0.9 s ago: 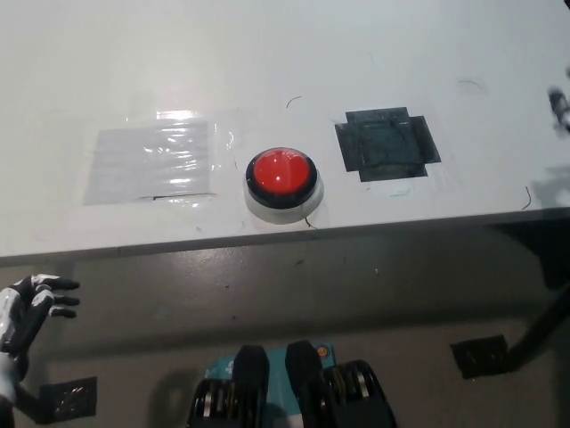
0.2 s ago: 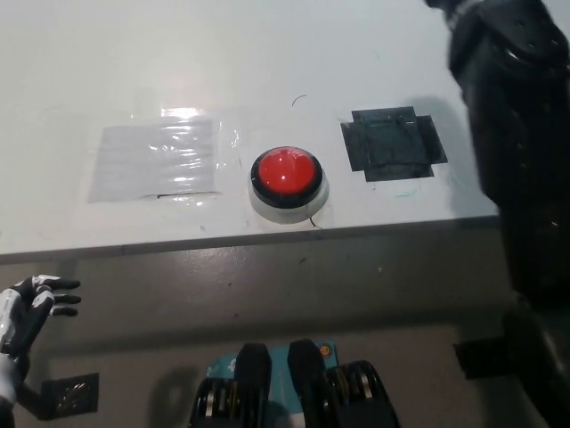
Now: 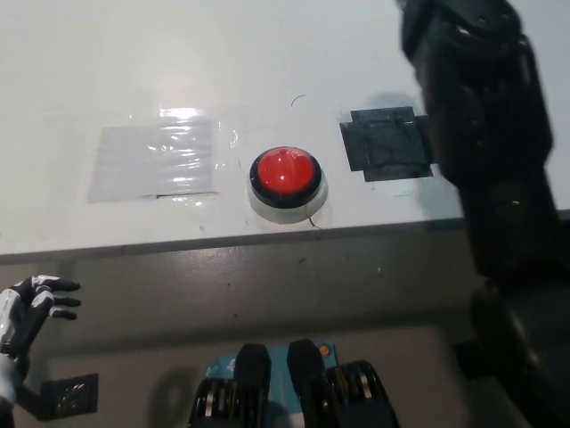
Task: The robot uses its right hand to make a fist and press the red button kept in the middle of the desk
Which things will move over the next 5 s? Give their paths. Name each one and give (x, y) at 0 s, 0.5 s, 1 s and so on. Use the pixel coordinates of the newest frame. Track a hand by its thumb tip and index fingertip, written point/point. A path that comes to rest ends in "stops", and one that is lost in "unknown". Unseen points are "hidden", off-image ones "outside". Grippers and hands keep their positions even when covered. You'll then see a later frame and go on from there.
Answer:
left robot hand: (80, 303)/(80, 286) (85, 298)/(85, 280) (85, 295)/(87, 277) (86, 284)/(87, 267) (79, 267)/(80, 250) (78, 266)/(79, 250) (76, 270)/(77, 253) (73, 274)/(74, 258) (70, 280)/(70, 264) (69, 285)/(70, 268) (70, 288)/(71, 271)
right robot hand: outside (187, 0)/(201, 0) (234, 76)/(251, 74) (242, 120)/(256, 128) (252, 122)/(265, 130) (264, 120)/(277, 130) (293, 45)/(309, 49) (376, 3)/(396, 7) (510, 35)/(533, 48) outside outside

